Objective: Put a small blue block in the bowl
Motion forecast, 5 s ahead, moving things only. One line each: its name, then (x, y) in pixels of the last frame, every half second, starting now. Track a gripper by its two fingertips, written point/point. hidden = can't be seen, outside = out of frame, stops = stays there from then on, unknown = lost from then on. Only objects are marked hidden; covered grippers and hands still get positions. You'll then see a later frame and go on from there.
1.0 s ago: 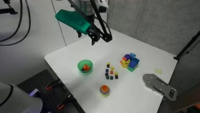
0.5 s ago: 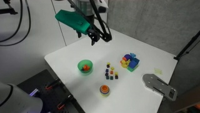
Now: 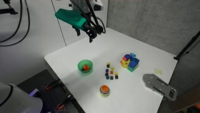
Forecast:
gripper: (90, 42)/(79, 36) (94, 45)/(85, 39) (99, 50)/(91, 44) (102, 56)/(96, 51) (105, 59)/(99, 55) (107, 63)/(100, 58) (109, 66)/(103, 62) (111, 71)/(105, 66) (110, 72)/(104, 67) (110, 72)/(103, 68) (108, 71)/(104, 69)

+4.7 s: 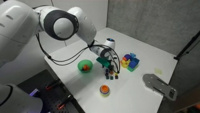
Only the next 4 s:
small dark blue block: (107, 71) (107, 70) (107, 67) (105, 61) (99, 60) (89, 59) (86, 62) (85, 65) (85, 68)
gripper: (109, 72)/(103, 68) (108, 71)/(105, 69) (108, 67)/(106, 66) (107, 61)/(105, 60) (101, 60)/(98, 59) (90, 59)/(87, 58) (87, 56)/(80, 55) (88, 52)/(81, 50) (91, 53)/(83, 48)

